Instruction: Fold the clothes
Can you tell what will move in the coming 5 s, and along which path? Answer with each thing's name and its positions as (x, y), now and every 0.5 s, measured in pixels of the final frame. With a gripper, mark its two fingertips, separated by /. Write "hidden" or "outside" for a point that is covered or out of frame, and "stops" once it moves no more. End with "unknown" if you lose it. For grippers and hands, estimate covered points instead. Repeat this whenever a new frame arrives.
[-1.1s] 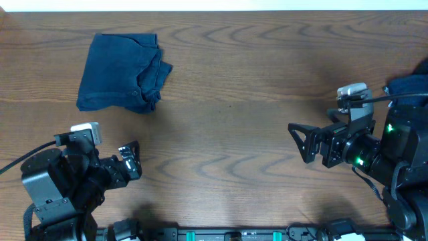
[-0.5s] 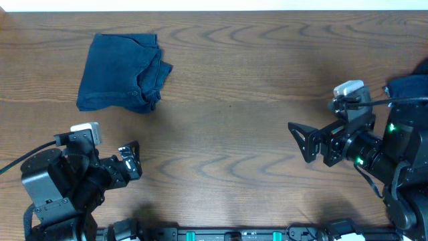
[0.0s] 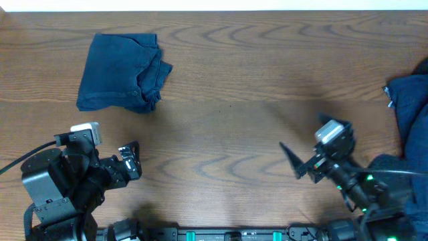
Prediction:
robot's left gripper: (98, 145)/(136, 140) (98, 145)/(136, 140) (98, 145)/(136, 140) (98, 145)/(136, 140) (110, 143)/(148, 143) (110, 112)/(153, 123) (115, 127)/(157, 139) (126, 130)/(163, 141) (132, 131)/(167, 140) stops
robot's right gripper: (280, 145)/(312, 118) (276, 162)/(306, 136) (271, 161)/(300, 136) stops

